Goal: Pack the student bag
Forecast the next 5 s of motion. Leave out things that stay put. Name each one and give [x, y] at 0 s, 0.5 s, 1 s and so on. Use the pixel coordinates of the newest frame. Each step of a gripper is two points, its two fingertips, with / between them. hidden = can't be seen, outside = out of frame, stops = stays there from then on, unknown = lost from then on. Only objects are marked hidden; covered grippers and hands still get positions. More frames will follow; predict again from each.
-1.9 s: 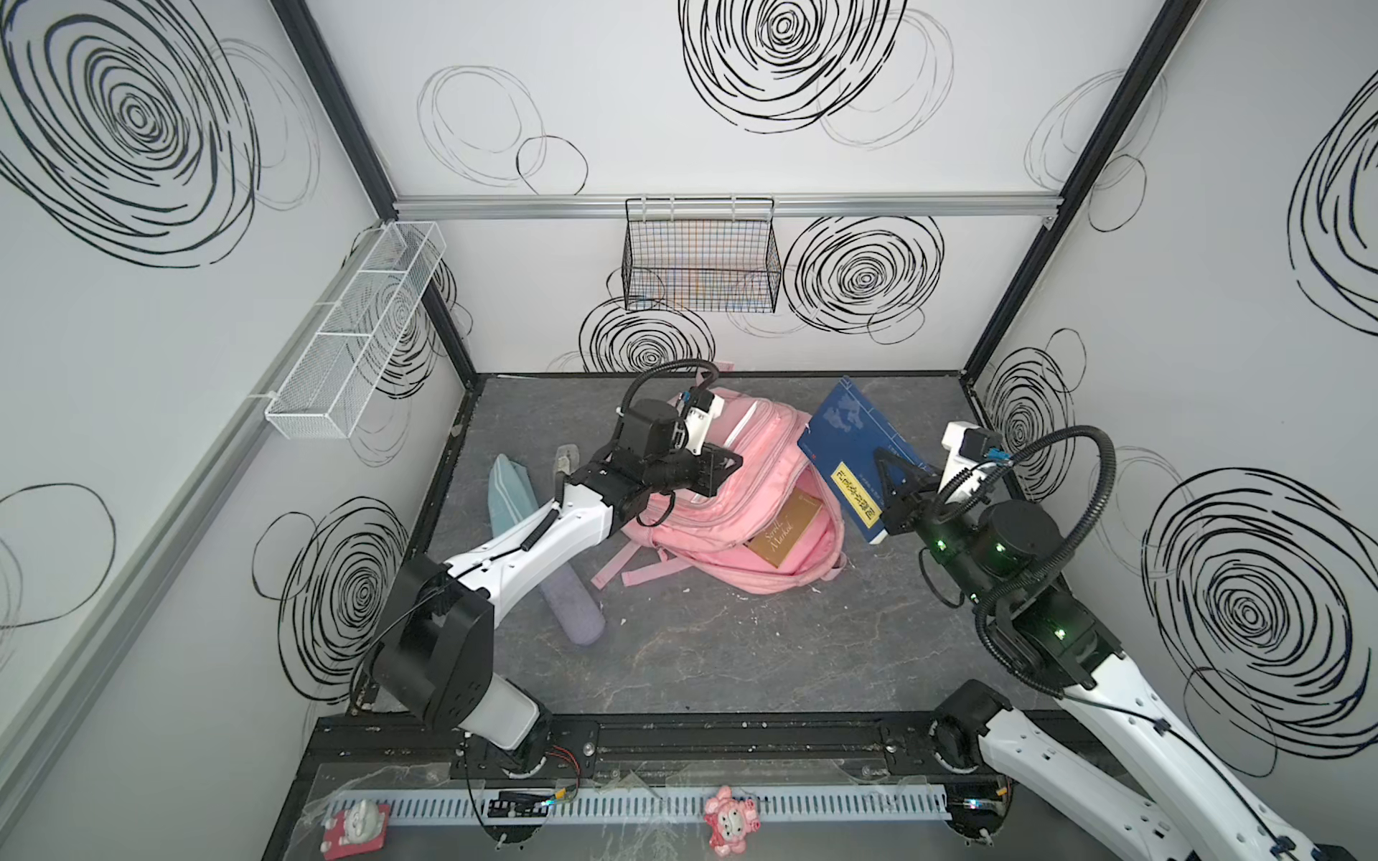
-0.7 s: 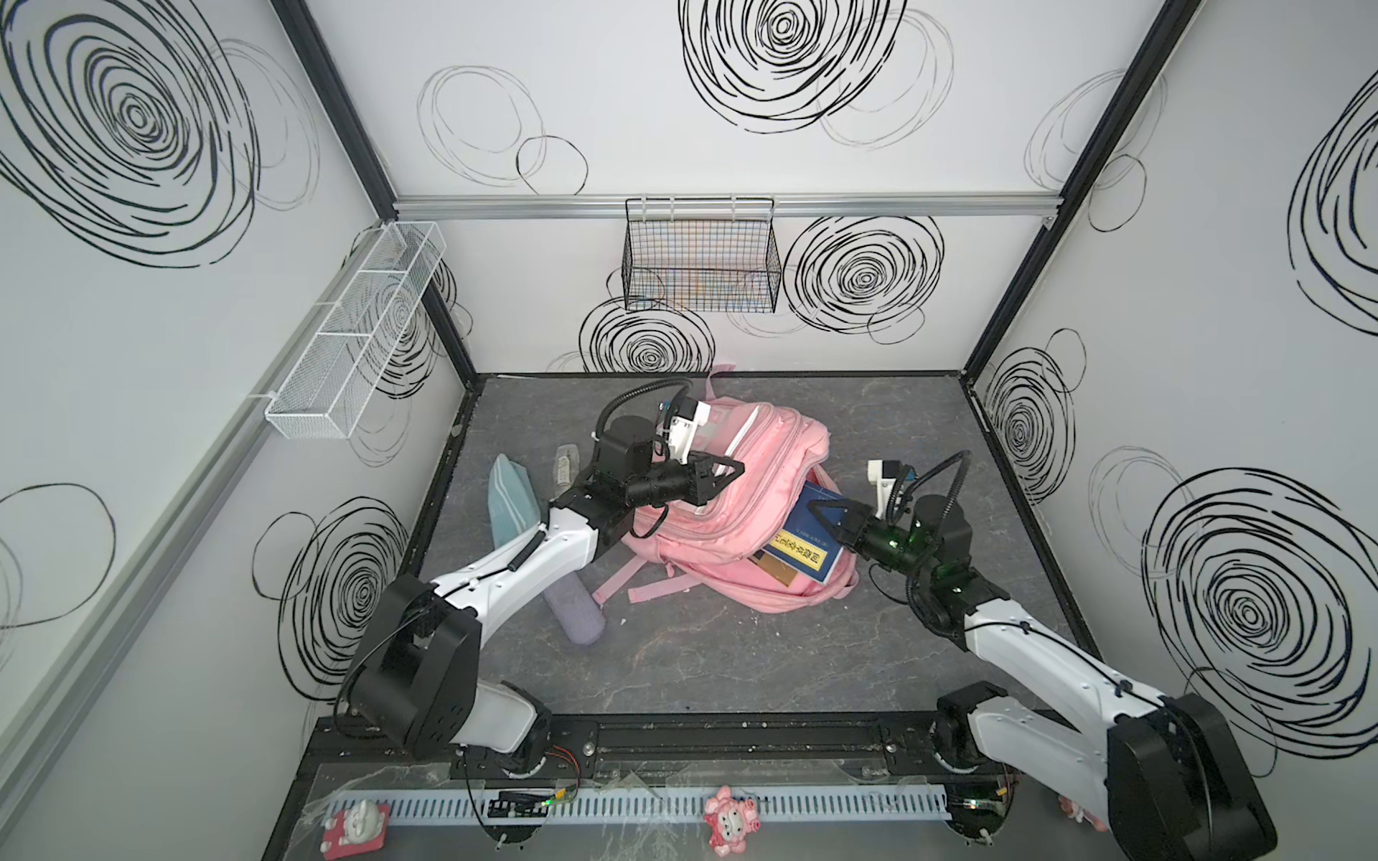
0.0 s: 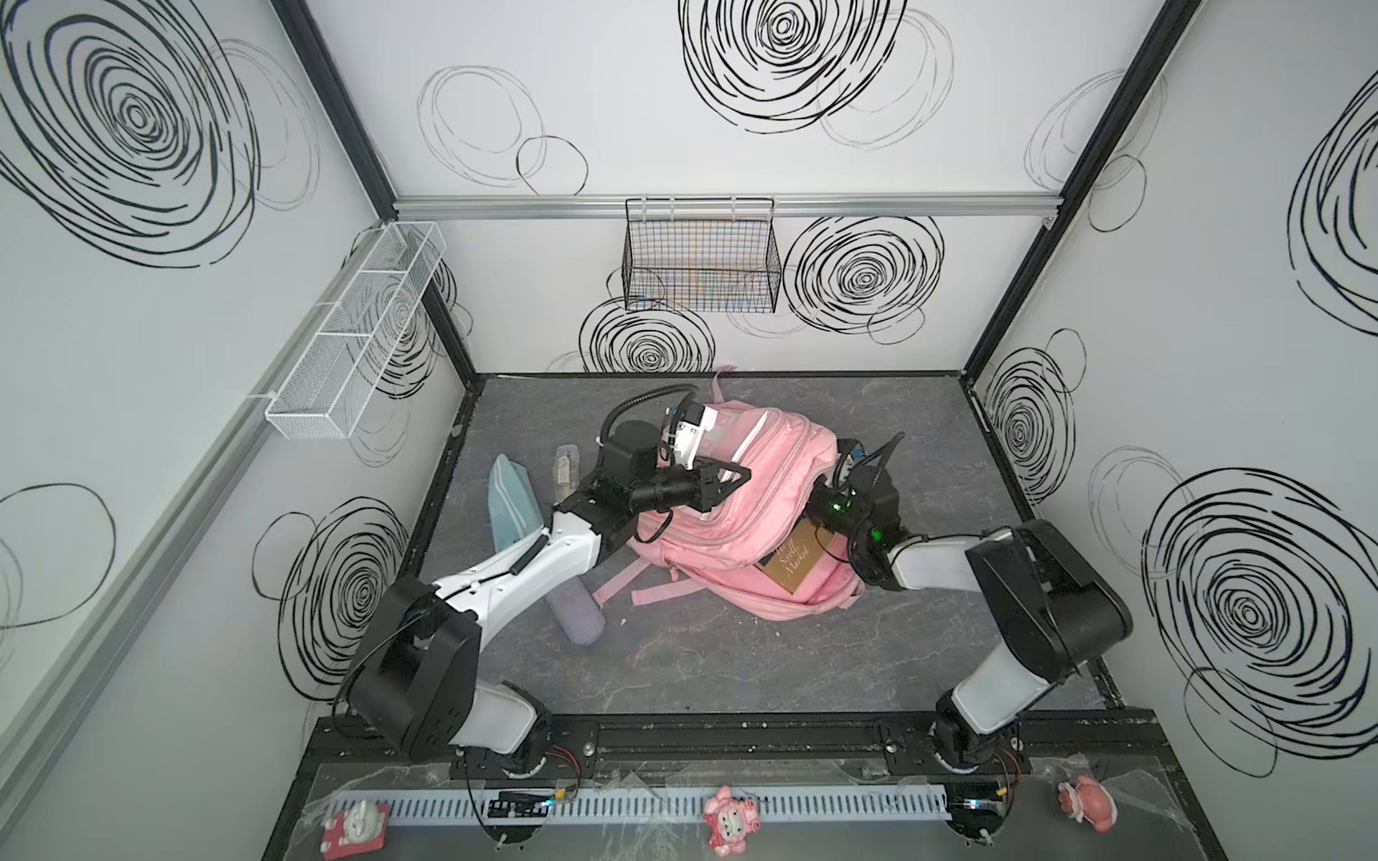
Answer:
pink backpack: [745, 508] [746, 509] [747, 510] [741, 511] [736, 508] [737, 502] [738, 495] [752, 490] [760, 486] stops
robot's left gripper: [749, 474]/[751, 475] [750, 476]/[752, 477] [751, 476]/[752, 476] [731, 442]/[752, 452] [613, 423]/[649, 433] [553, 453]/[593, 456] [549, 448]/[592, 452] [629, 448]/[661, 486] [703, 516]/[704, 561] [707, 525]/[708, 529] [718, 524]/[718, 525]
robot's right gripper: [769, 476]/[770, 478] [740, 466]/[750, 478] [797, 486]/[817, 500] [846, 526]/[869, 533] [694, 604]/[723, 579] [686, 616]/[703, 578] [709, 566]/[709, 566] [749, 537]/[749, 537] [758, 545]/[758, 545] [761, 545]/[761, 545] [742, 538]/[760, 515]

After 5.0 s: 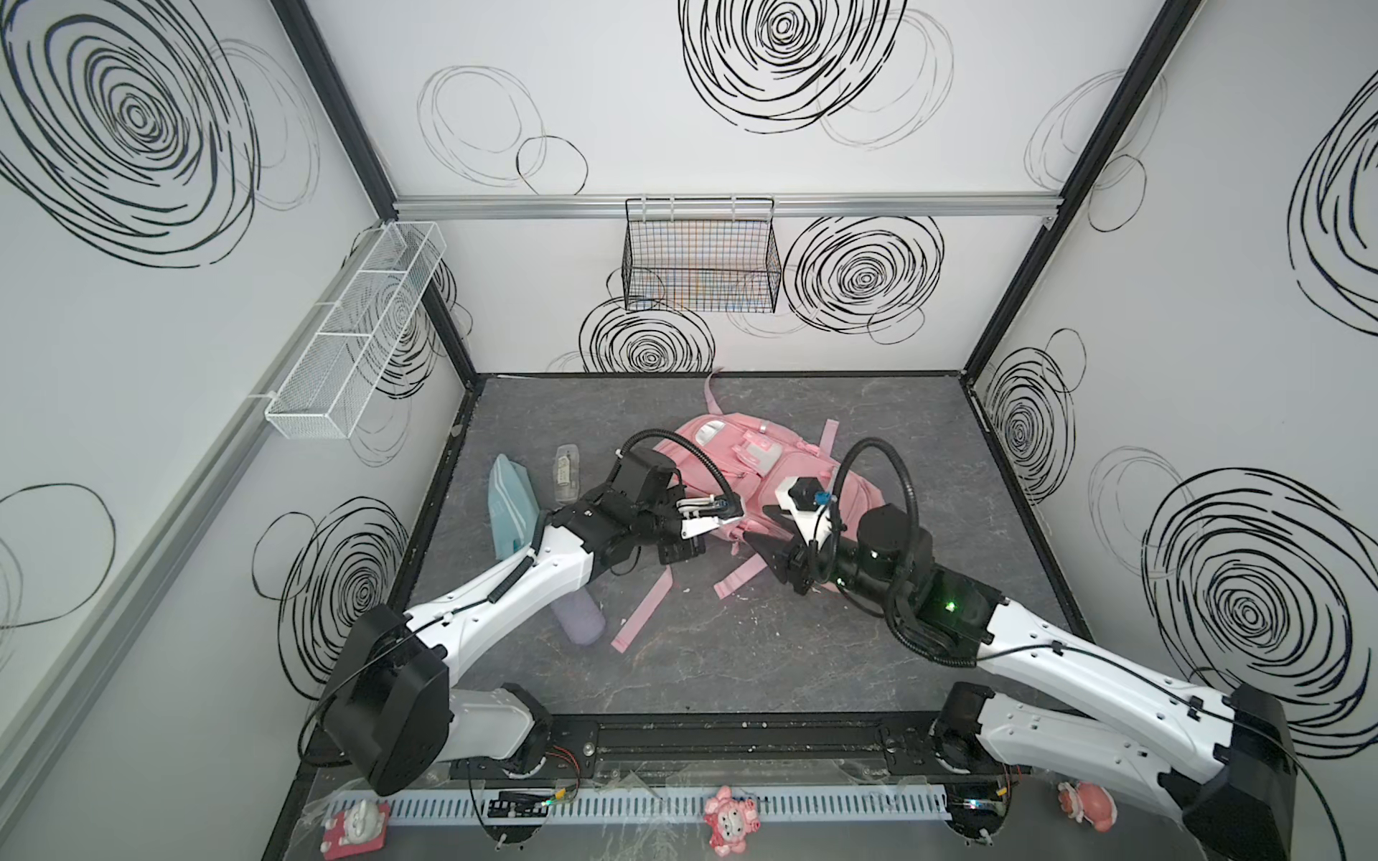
pink backpack: [769, 491] [776, 495] [784, 499] [785, 499] [781, 499] [764, 489] [746, 507] [743, 514] [743, 510] [741, 508] [732, 502]
robot's left gripper: [718, 524]/[719, 525] [723, 524]/[723, 525] [723, 523]/[724, 524] [721, 519]/[722, 520] [717, 518]/[717, 519] [697, 503]/[698, 505] [744, 528]/[747, 581] [751, 560]/[747, 600] [747, 572]/[745, 592] [745, 569]/[745, 570] [714, 538]/[714, 539]
robot's right gripper: [742, 539]/[760, 515] [740, 564]/[756, 549] [722, 551]/[744, 539] [733, 539]/[735, 538] [736, 557]/[737, 556] [779, 577]/[780, 576] [748, 619]/[748, 619] [750, 621]/[751, 620] [751, 610]/[752, 609] [765, 601]/[766, 600] [813, 585]/[813, 585]

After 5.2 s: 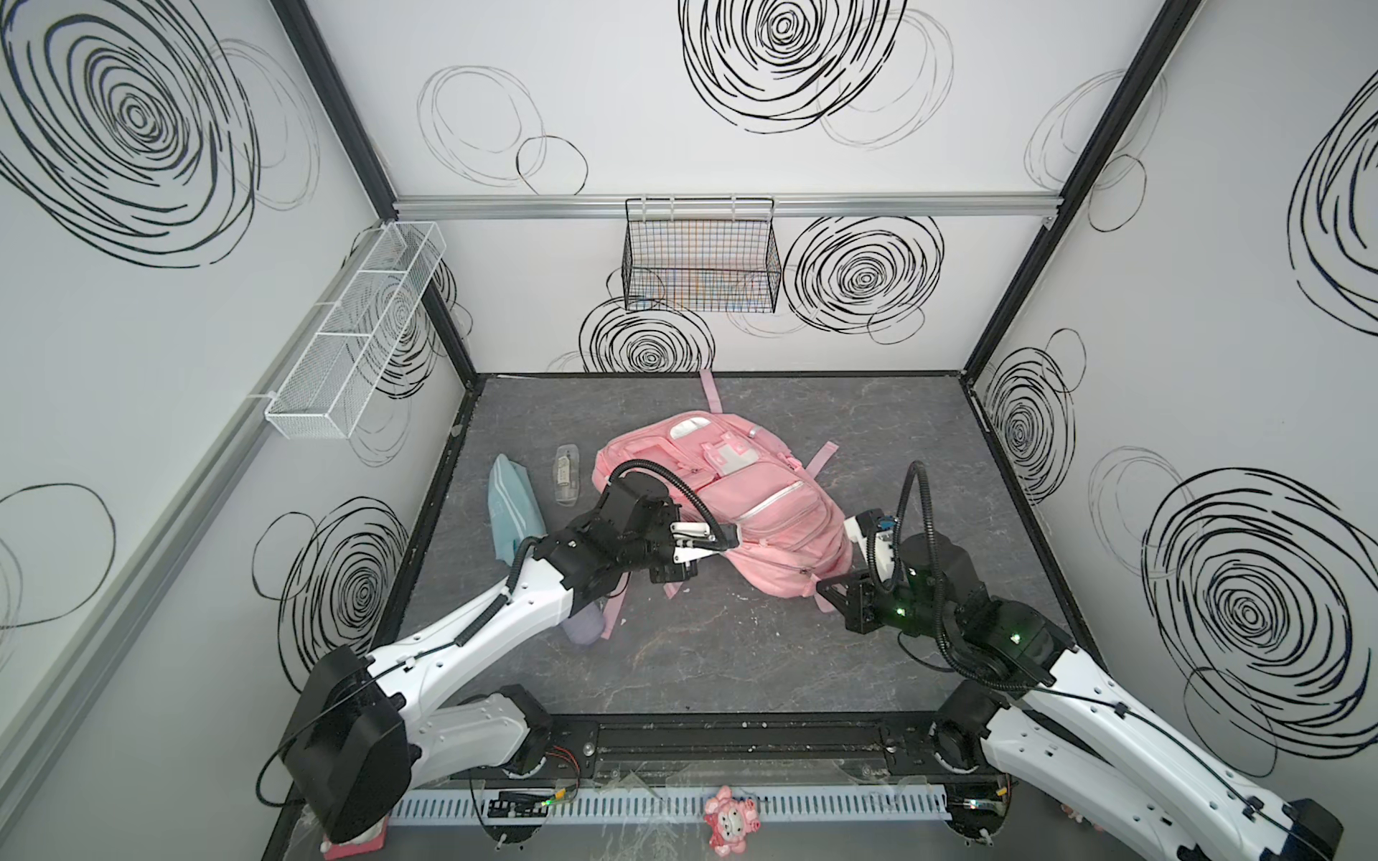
pink backpack: [728, 499] [724, 505] [722, 513] [725, 524] [727, 535] [737, 544] [729, 549] [720, 555] stops
robot's left gripper: [709, 534]/[709, 535] [756, 530]/[758, 580] [769, 567]/[771, 594] [765, 571]/[765, 573] [743, 590]/[743, 591] [763, 571]/[764, 624] [823, 583]/[837, 619] [819, 570]/[825, 579] [821, 579]/[822, 579] stops
robot's right gripper: [818, 586]/[819, 586] [812, 587]/[812, 587] [800, 591]/[800, 591] [831, 559]/[832, 559] [864, 530]/[864, 531] [844, 536]/[845, 536] [836, 551]/[837, 551] [839, 557]/[839, 557] [840, 556]/[840, 556] [837, 539]/[838, 539] [832, 522]/[833, 522]

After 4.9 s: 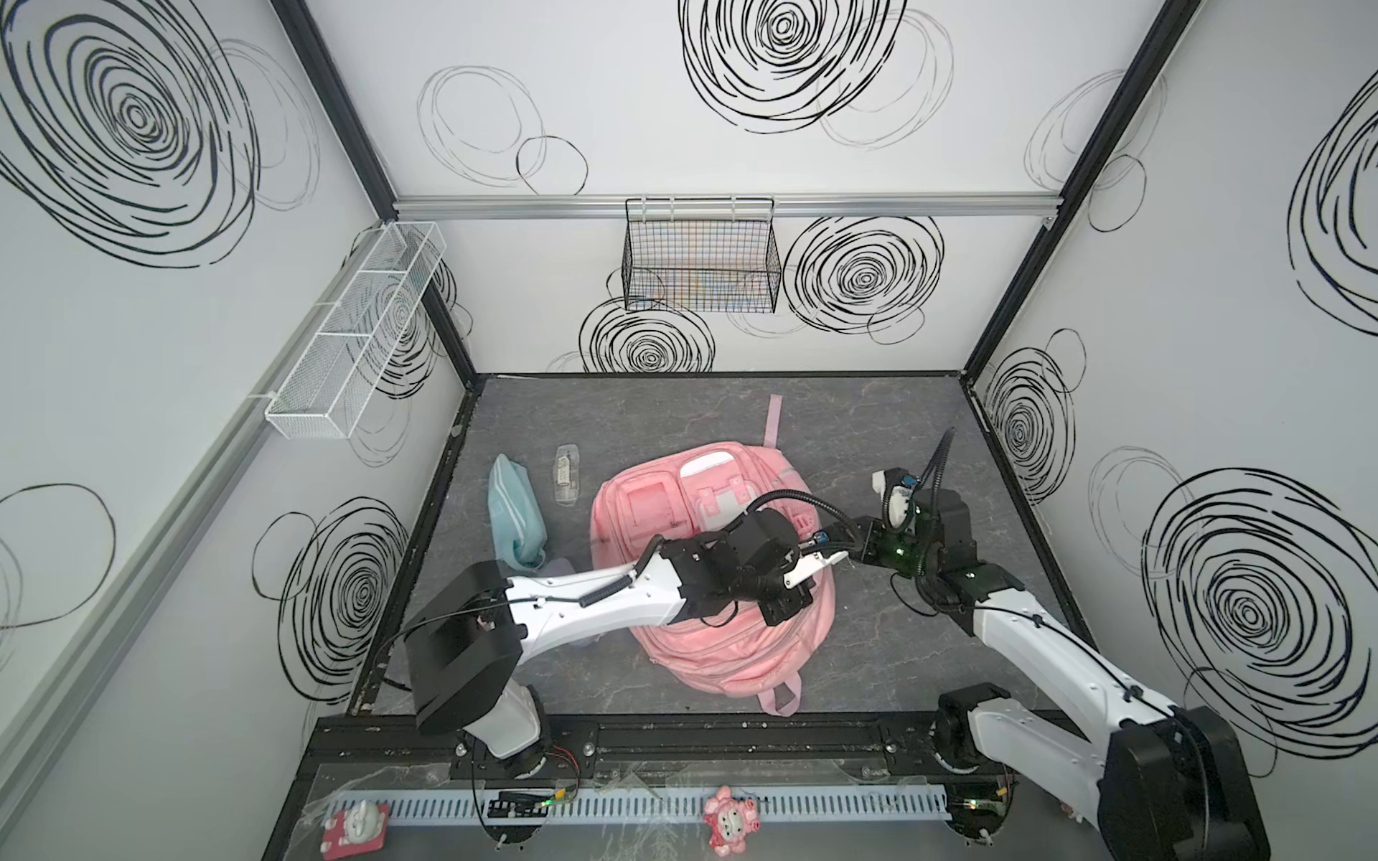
pink backpack: [717, 564] [729, 559] [740, 554] [749, 552] [758, 549] stops
robot's left gripper: [815, 586]/[815, 586] [812, 582]/[812, 583] [818, 533]/[831, 556] [758, 527]/[779, 553] [771, 537]/[792, 562] [770, 539]/[791, 562] [770, 539]/[790, 561] [768, 539]/[788, 560] [767, 539]/[788, 560] [780, 496]/[805, 519] [801, 450]/[805, 500]
robot's right gripper: [835, 525]/[835, 525] [836, 512]/[836, 512] [863, 475]/[882, 486] [837, 529]/[858, 533] [852, 551]/[863, 556] [829, 500]/[841, 504] [819, 501]/[833, 505] [829, 505]/[835, 507] [828, 508]/[828, 508] [834, 486]/[834, 486] [832, 479]/[833, 479]

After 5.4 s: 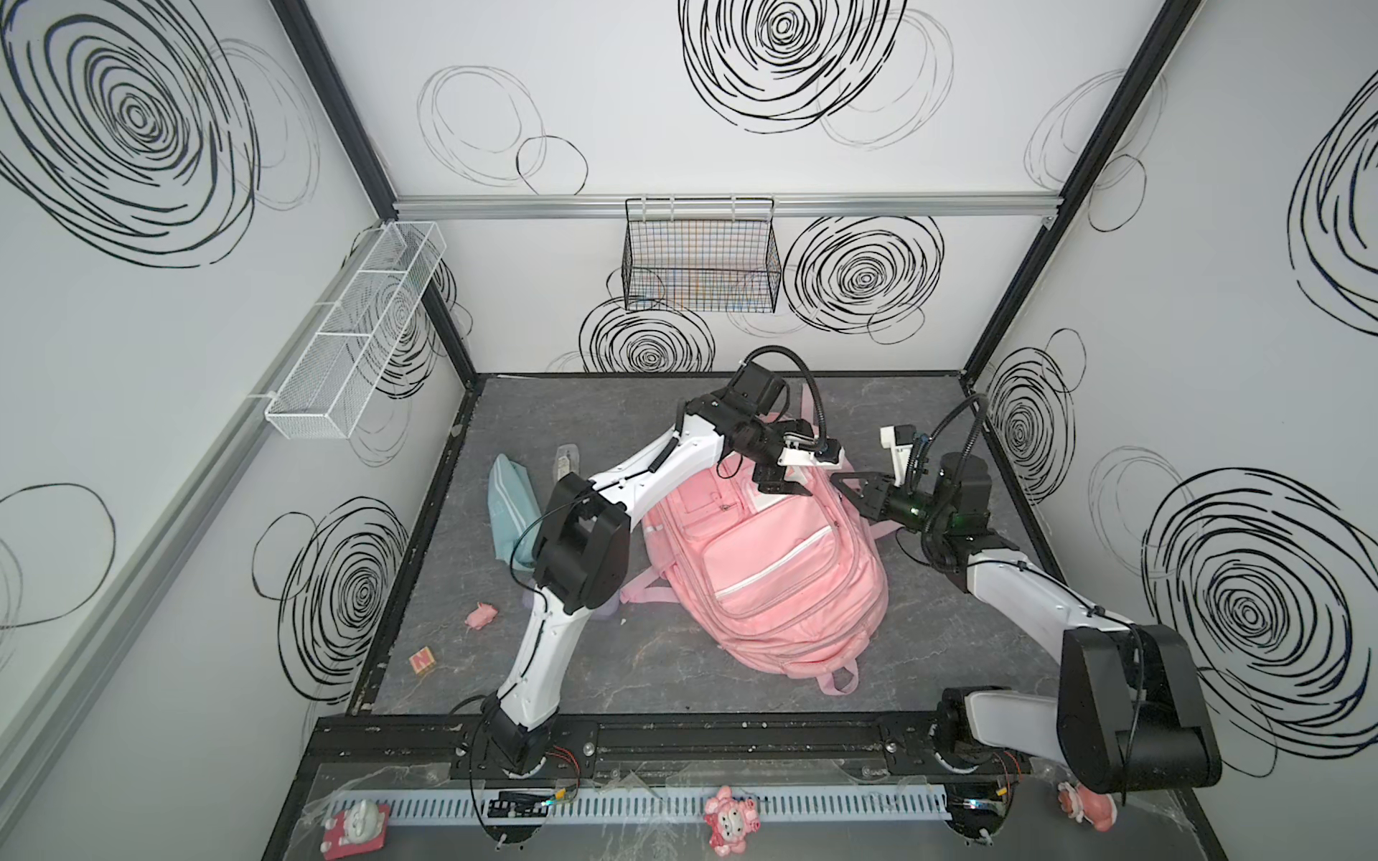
pink backpack: [764, 560] [763, 560] [762, 561] [768, 559] [773, 553] [775, 551] [773, 551] [785, 559] [795, 554] [794, 532] [781, 518]
robot's left gripper: [821, 453]/[811, 493] [824, 474]/[820, 486] [830, 474]/[821, 497] [829, 490]/[829, 491] [814, 456]/[814, 456] [837, 422]/[834, 471] [838, 443]/[825, 486] [833, 471]/[832, 473] [825, 462]/[825, 465] [793, 426]/[794, 429] [761, 396]/[781, 418]
robot's right gripper: [830, 478]/[830, 478] [826, 480]/[826, 480] [825, 484]/[825, 484] [829, 481]/[829, 481] [847, 472]/[848, 472] [839, 464]/[839, 464] [834, 459]/[834, 459] [840, 451]/[840, 451] [879, 456]/[879, 456] [911, 464]/[912, 464] [894, 482]/[894, 482]

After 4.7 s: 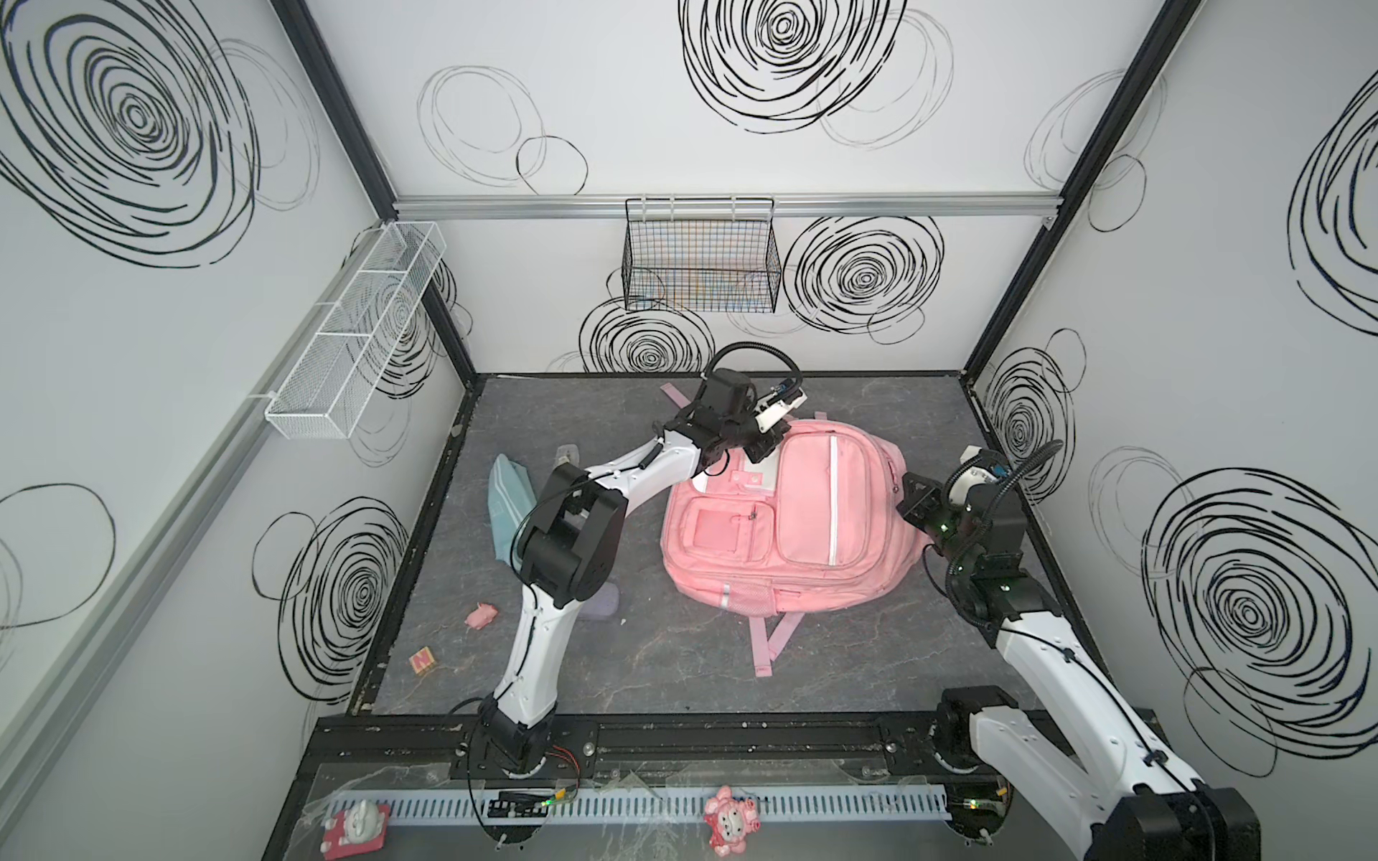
pink backpack: [790, 521] [777, 517] [776, 516] [770, 514] [776, 512] [781, 511] [789, 503] [787, 488] [782, 480] stops
robot's left gripper: [784, 422]/[786, 424] [773, 382]/[793, 417] [825, 441]/[847, 460] [835, 472]/[864, 480] [846, 480]/[854, 482] [851, 475]/[853, 475] [853, 444]/[855, 444] [834, 420]/[836, 420] [833, 416]/[835, 416] [831, 420]/[833, 420] [824, 410]/[826, 410]
robot's right gripper: [906, 475]/[906, 475] [886, 482]/[886, 482] [884, 481]/[884, 481] [872, 481]/[873, 481] [874, 484]/[874, 484] [885, 486]/[885, 486] [898, 500]/[898, 501] [848, 531]/[848, 531] [811, 548]/[811, 548] [791, 553]/[791, 553] [778, 553]/[778, 553]

